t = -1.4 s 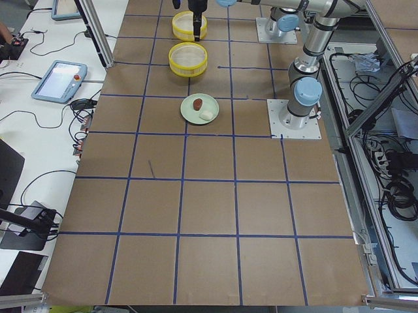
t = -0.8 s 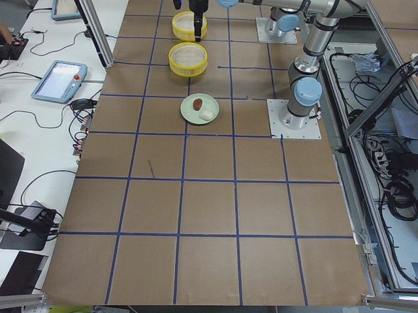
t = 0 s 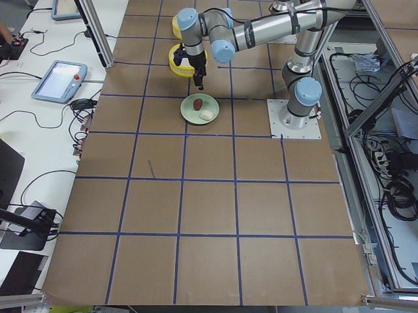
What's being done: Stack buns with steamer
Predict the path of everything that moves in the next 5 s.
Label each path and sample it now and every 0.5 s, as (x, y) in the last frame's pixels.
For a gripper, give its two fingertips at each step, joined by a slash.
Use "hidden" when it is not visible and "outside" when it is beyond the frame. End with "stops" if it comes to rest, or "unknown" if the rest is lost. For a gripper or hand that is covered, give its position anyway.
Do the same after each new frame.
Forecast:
white bun: (206, 115) (206, 115) (207, 115) (205, 110) (196, 91) (186, 73) (178, 57) hidden hidden hidden hidden
yellow steamer basket: (189, 26) (189, 26) (189, 26) (189, 25) (188, 23) (187, 20) (186, 18) (185, 22) (183, 26) (181, 30) (184, 40)
right gripper: (201, 90)/(201, 86) (200, 105)/(199, 100) (200, 115)/(199, 110) (201, 111)/(202, 106) (193, 93)/(194, 88) (184, 75)/(186, 70) (179, 63)/(180, 58) (183, 78)/(185, 73) (188, 93)/(190, 88) (193, 106)/(194, 101) (195, 107)/(196, 101)
left gripper: outside outside (190, 10)/(190, 7) (191, 17)/(191, 14) (190, 14)/(190, 12) (188, 11)/(188, 9) (187, 10)/(187, 8) (187, 13)/(187, 11) (187, 17)/(187, 15) (187, 21)/(187, 19) (189, 31)/(189, 29)

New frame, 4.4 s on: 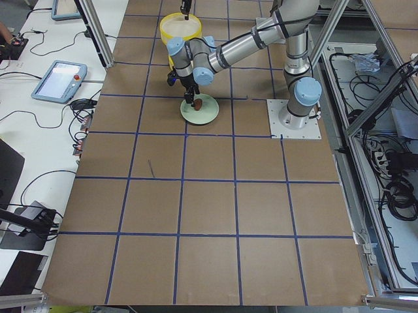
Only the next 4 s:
brown bun: (197, 104) (197, 104) (194, 96) (184, 76) hidden hidden hidden (187, 54) (187, 54)
yellow steamer basket: (181, 29) (183, 38) (185, 46) (185, 48) stops
right gripper: (193, 106)/(194, 101) (195, 107)/(196, 101) (193, 100)/(194, 94) (183, 79)/(184, 74) (179, 64)/(180, 58) (180, 58)/(181, 53) (183, 57)/(184, 52) (187, 56)/(187, 51) (189, 44)/(189, 40)
left gripper: (187, 20)/(187, 18) (189, 29)/(189, 27) (191, 36)/(191, 34) (191, 38)/(191, 36) (191, 39)/(191, 37) outside outside outside outside

